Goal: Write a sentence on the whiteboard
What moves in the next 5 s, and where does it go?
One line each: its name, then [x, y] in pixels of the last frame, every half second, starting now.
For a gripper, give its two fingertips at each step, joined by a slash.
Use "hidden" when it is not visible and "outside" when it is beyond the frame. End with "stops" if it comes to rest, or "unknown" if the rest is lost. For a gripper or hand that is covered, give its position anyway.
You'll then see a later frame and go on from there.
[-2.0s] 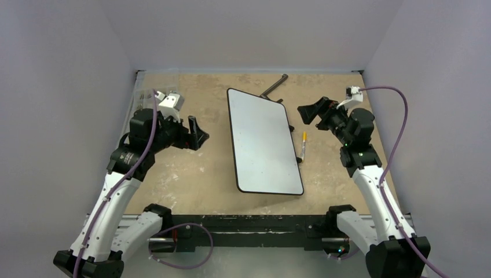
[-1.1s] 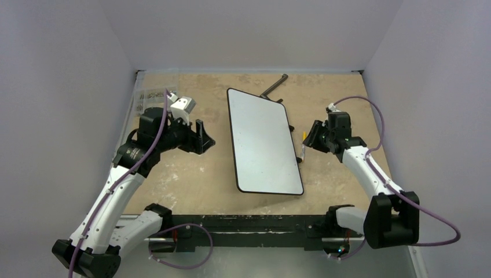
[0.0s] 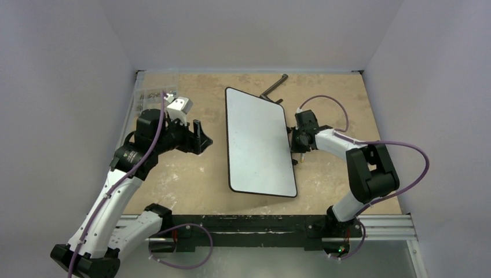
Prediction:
black-framed whiteboard: [259, 144] [238, 144] [220, 142] [213, 140] stops
white marker pen: [303, 147] [303, 147] [303, 147] [303, 147] [303, 147] [303, 147] [302, 147] [291, 142] [260, 137] [246, 142] [239, 141]
orange marker cap: hidden hidden [304, 137] [304, 137] hidden hidden hidden hidden [250, 126] [238, 132] hidden
robot's left gripper: [197, 136]/[212, 140] [195, 135]/[210, 140] [186, 132]/[205, 137] [185, 133]/[204, 137] [185, 133]/[204, 137] [185, 133]/[205, 137] [186, 133]/[205, 137] [201, 133]/[217, 140] [218, 133]/[228, 137] [225, 130]/[234, 132] [230, 132]/[235, 131]
robot's right gripper: [291, 151]/[291, 151] [274, 158]/[274, 159] [254, 163]/[254, 163] [252, 160]/[257, 159] [289, 135]/[302, 137] [299, 149]/[306, 150] [300, 149]/[301, 149] [294, 140]/[295, 140] [262, 142]/[263, 142] [249, 146]/[250, 146] [241, 143]/[241, 142]

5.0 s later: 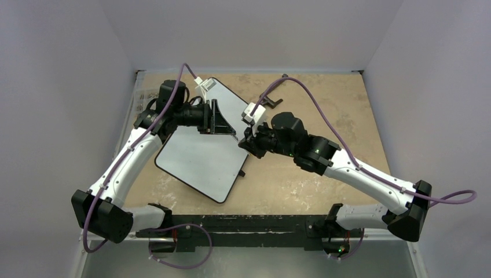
white marker pen: [239, 141] [238, 140] [240, 132] [245, 108] [246, 102] [245, 99] [244, 100] stops
robot's left gripper: [230, 132]/[235, 131] [233, 132]/[234, 132] [233, 123]/[234, 123] [231, 99]/[231, 99] [230, 92]/[229, 92] [229, 92]/[229, 92] [229, 94]/[228, 94] [226, 96]/[226, 97] stops
robot's right gripper: [240, 142]/[241, 142] [238, 142]/[239, 141] [234, 144]/[252, 131] [246, 117]/[253, 110] [238, 109]/[240, 105] [234, 105]/[235, 101] [233, 103]/[234, 99] [230, 101]/[231, 98] [227, 102]/[228, 99] stops

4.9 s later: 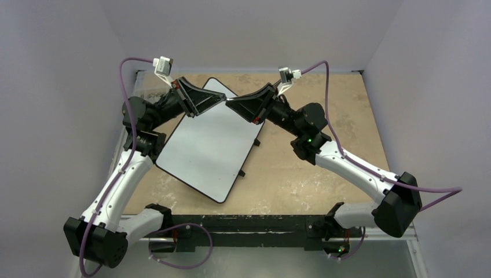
white marker pen: [240, 101] [240, 101] [240, 102] [242, 103] [245, 104] [248, 106] [255, 107] [286, 115] [307, 113] [315, 110] [321, 109]
orange marker cap: hidden hidden hidden [220, 95] [225, 96] [229, 97] [235, 97] [222, 76] [233, 88] [265, 119] [283, 141]
robot's left gripper: [224, 95]/[224, 96] [224, 96]/[224, 96] [223, 96]/[223, 96] [224, 95]/[225, 98] [226, 93]/[226, 93] [227, 92]/[227, 92] [235, 94]/[235, 94] [224, 76]/[224, 76] [231, 84]/[232, 84] [264, 115]/[265, 114] [283, 137]/[284, 137]
robot's right gripper: [226, 102]/[227, 100] [227, 101]/[227, 99] [227, 101]/[227, 100] [237, 100]/[238, 99] [240, 101]/[241, 101] [241, 101]/[241, 101] [249, 103]/[250, 102] [276, 113]/[277, 112] [308, 110]/[309, 110] [309, 107]/[311, 107] [321, 106]/[322, 106]

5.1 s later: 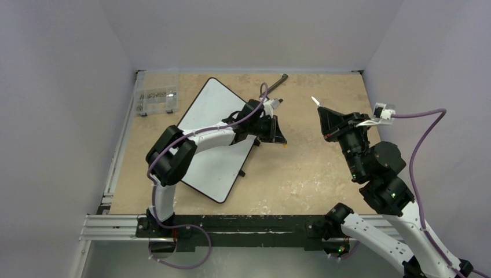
black-framed whiteboard: [213, 140] [213, 140] [213, 140] [213, 140] [213, 140] [213, 140] [213, 140] [213, 140] [219, 140] [229, 140] [238, 140]
white marker pen: [321, 109] [319, 113] [320, 114] [315, 114] [310, 115] [303, 117] [297, 119] [297, 120] [297, 121] stops
orange marker cap: [285, 144] [288, 149] [288, 158] stops
robot's left gripper: [285, 142]/[286, 142] [287, 147]/[288, 147] [285, 146]/[293, 147] [273, 135]/[286, 139] [185, 97]/[209, 99] [158, 112]/[178, 106] [171, 113]/[182, 107] [188, 116]/[193, 112] [211, 116]/[214, 114] [231, 113]/[236, 112] [216, 111]/[226, 109]
robot's right gripper: [321, 106]/[322, 106] [318, 109]/[320, 109] [318, 110]/[320, 110] [320, 111]/[321, 111] [311, 110]/[313, 111] [302, 113]/[303, 113] [293, 116]/[295, 116] [295, 117]/[296, 117] stops

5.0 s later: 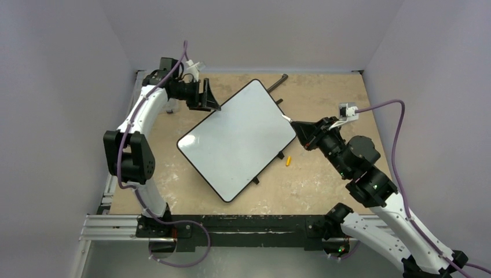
white marker pen: [296, 124] [288, 125] [285, 126] [283, 125] [264, 133] [244, 143] [225, 142] [219, 138] [219, 137] [218, 139] [219, 151]
robot's left gripper: [212, 110]/[221, 108] [213, 113]/[218, 112] [217, 117]/[219, 116] [220, 119]/[220, 119] [224, 120]/[225, 120] stops
robot's right gripper: [293, 121]/[294, 121] [285, 122]/[286, 122] [282, 123]/[283, 123] [280, 122]/[281, 122] [263, 130]/[264, 129] [239, 144]/[240, 143] [219, 142]/[220, 140] [213, 138]/[214, 137] [213, 137]/[214, 135] [213, 141]/[213, 140] [214, 152]/[214, 151]

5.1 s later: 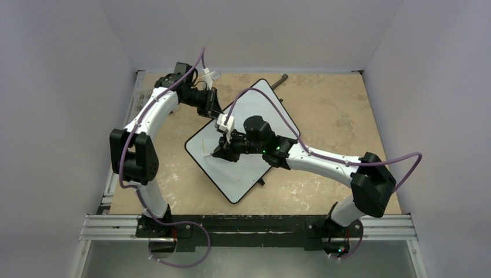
white marker pen: [219, 153] [217, 149] [217, 138] [218, 138] [226, 145] [225, 144] [222, 137] [222, 133] [228, 134] stops
robot's right gripper: [214, 153]/[214, 151] [212, 148]/[212, 147] [211, 136]/[212, 135] [214, 137]/[215, 136] [221, 144]/[222, 143] [221, 144]/[222, 143] [215, 133]/[216, 131] [216, 131]/[217, 130] [224, 134]/[225, 133] [222, 135]/[223, 134] [221, 136]/[222, 135]

